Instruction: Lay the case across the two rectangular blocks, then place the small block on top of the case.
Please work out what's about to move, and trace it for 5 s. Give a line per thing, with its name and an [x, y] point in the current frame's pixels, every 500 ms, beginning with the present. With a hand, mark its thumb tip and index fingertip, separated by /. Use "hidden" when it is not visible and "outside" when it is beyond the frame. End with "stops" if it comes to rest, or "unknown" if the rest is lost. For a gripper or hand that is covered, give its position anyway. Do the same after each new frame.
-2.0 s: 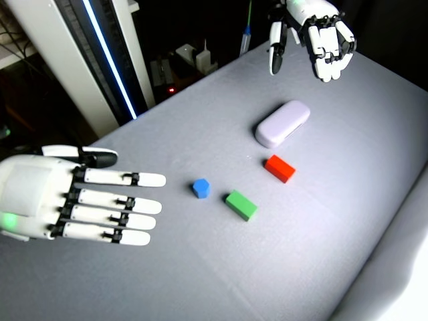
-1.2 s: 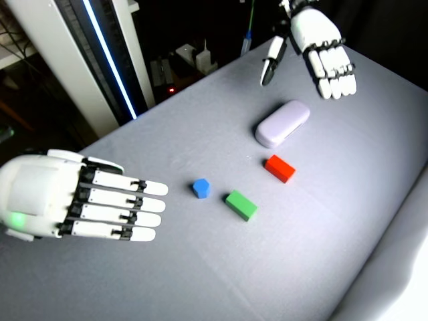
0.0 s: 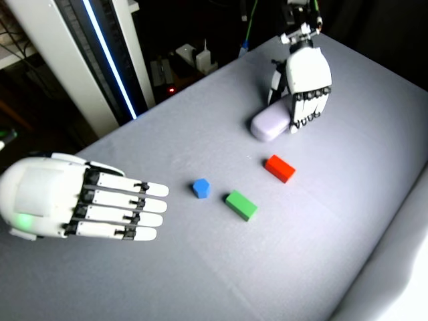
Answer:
lavender case: [278, 117] [292, 106] [274, 141] [271, 154] [268, 167] [265, 179] [267, 183] stops
left robot hand: [124, 177]/[168, 191] [127, 175]/[171, 189] [128, 175]/[171, 190] [129, 175]/[172, 189] [130, 176]/[174, 189] [131, 176]/[175, 188] [132, 175]/[176, 187] [142, 168]/[187, 184] [158, 169]/[203, 180] [179, 181]/[216, 179] [189, 186]/[217, 183]
right robot hand: [271, 109]/[293, 132] [280, 99]/[316, 121] [265, 131]/[300, 159] [263, 143]/[295, 172] [261, 154]/[290, 185] [258, 166]/[285, 199] [258, 165]/[289, 200] [262, 120]/[306, 132] [268, 78]/[325, 69] [274, 67]/[336, 52] [275, 66]/[337, 51]

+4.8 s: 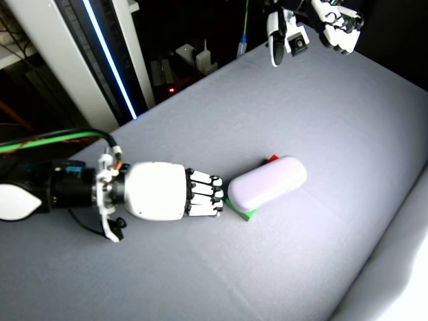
left robot hand: [188, 185]/[218, 183] [192, 186]/[216, 183] [194, 187]/[212, 184] [197, 183]/[214, 179] [226, 170]/[245, 165] [263, 178]/[281, 173] [261, 181]/[278, 175] [261, 178]/[277, 173] [260, 173]/[276, 168] [260, 176]/[276, 171] [260, 178]/[277, 173]
right robot hand: [276, 66]/[338, 51] [275, 67]/[337, 52] [274, 67]/[336, 54] [274, 67]/[335, 55] [274, 69]/[333, 58] [273, 70]/[332, 61] [269, 72]/[328, 65] stops

